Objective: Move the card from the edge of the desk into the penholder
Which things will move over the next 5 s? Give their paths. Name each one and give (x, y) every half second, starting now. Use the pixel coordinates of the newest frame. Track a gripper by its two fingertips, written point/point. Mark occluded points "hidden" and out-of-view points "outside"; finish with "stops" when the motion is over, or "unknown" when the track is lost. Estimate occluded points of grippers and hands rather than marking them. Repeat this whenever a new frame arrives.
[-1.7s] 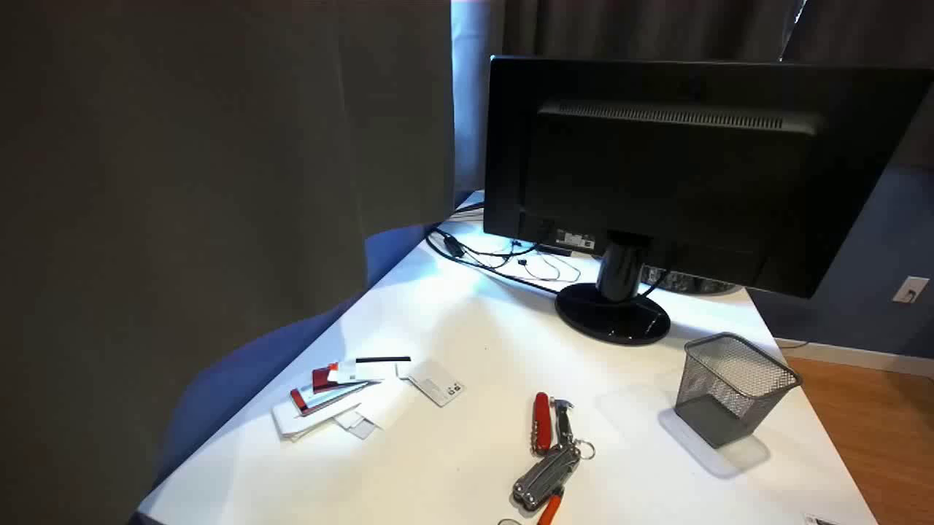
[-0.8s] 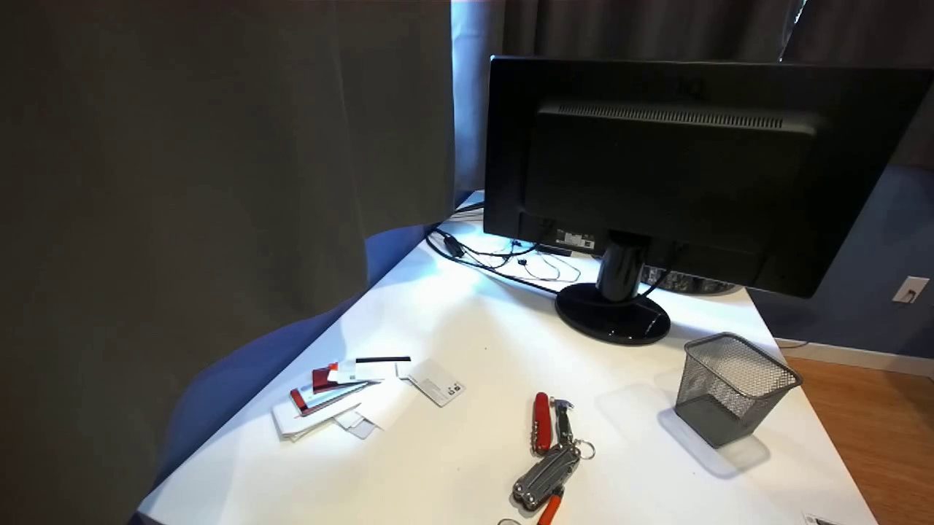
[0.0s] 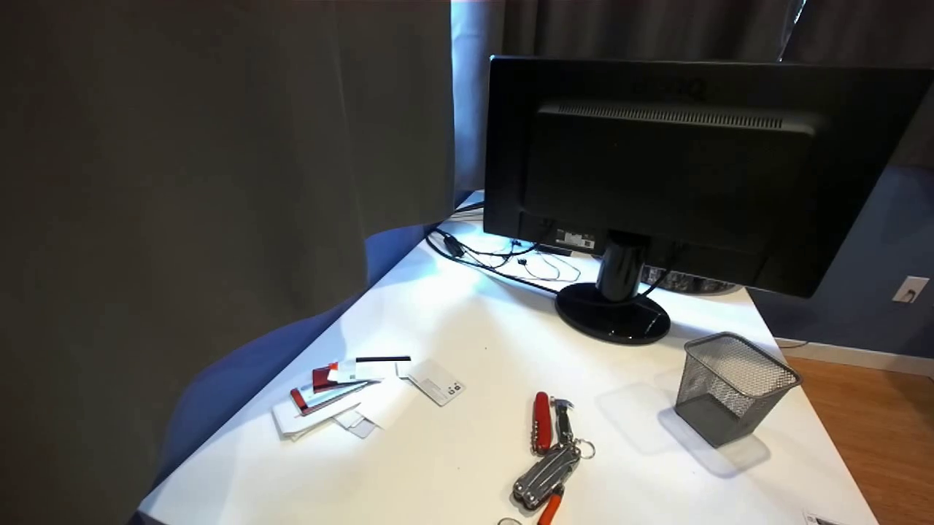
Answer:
white barcode card: (823, 521) (823, 521) (823, 521) (823, 521) (823, 521) (823, 521) (829, 520) (834, 520) (843, 519) (863, 516) (868, 491)
gripper: outside outside outside outside outside outside outside outside outside (887, 518)/(887, 517) (887, 475)/(886, 474)

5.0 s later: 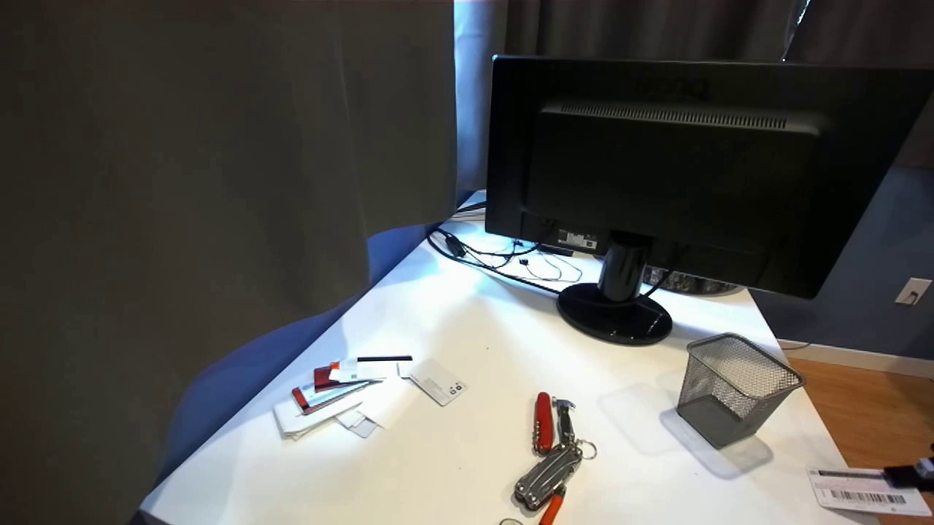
white barcode card: (868, 491) (868, 423) (861, 345) (850, 327) (839, 319) (819, 328) (778, 328) (750, 341) (737, 373) (726, 398) (719, 413)
gripper: (887, 475)/(886, 474) (891, 413)/(891, 412) (883, 337)/(883, 336) (883, 291)/(883, 290) (857, 299)/(856, 298) (829, 302)/(829, 302) (783, 306)/(783, 306) (752, 314)/(752, 315) (750, 335)/(750, 336) (748, 329)/(751, 347) (763, 287)/(767, 319)

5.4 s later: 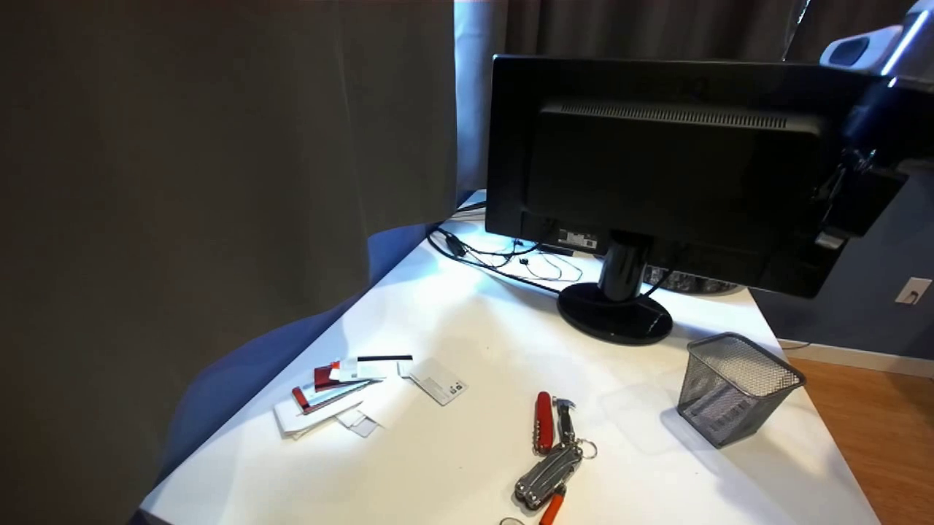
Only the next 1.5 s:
gripper: (805, 238)/(808, 264) (881, 169)/(889, 179) outside outside

